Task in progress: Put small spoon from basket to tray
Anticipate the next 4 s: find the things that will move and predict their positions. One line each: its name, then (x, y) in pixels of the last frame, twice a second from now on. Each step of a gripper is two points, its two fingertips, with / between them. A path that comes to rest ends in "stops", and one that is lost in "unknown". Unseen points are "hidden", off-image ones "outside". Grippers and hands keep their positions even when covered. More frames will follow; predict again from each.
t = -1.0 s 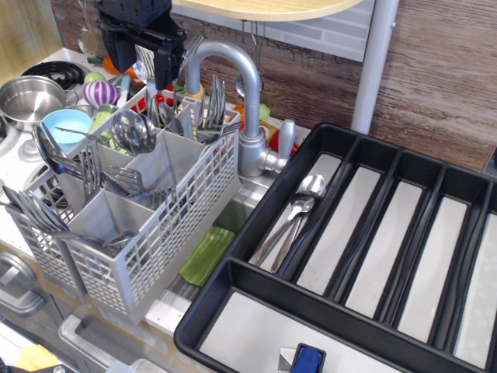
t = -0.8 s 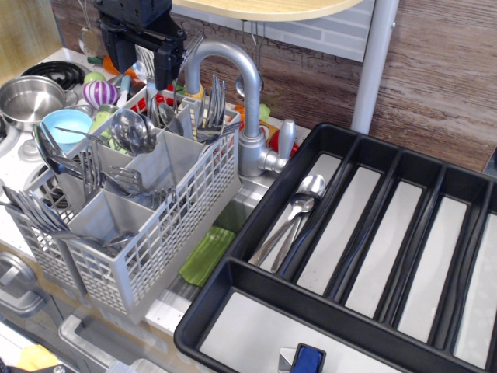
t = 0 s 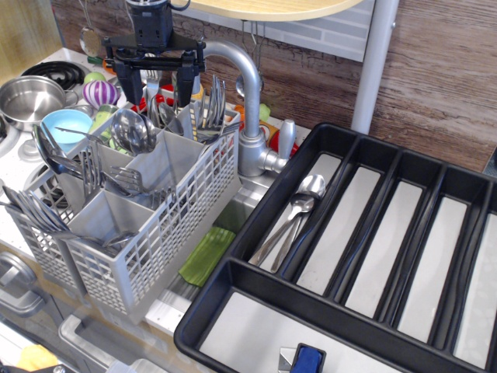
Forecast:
small silver spoon: (191, 151) (191, 151) (193, 153) (193, 132) (179, 85) (170, 66) (235, 177) (298, 216) (299, 216)
black robot gripper: (135, 104)/(183, 106) (129, 122)/(177, 124) (148, 128)/(165, 130) (153, 102)/(162, 103) (142, 34)/(149, 37) outside (200, 17)/(207, 19) (223, 82)/(231, 84) (218, 93)/(227, 96)

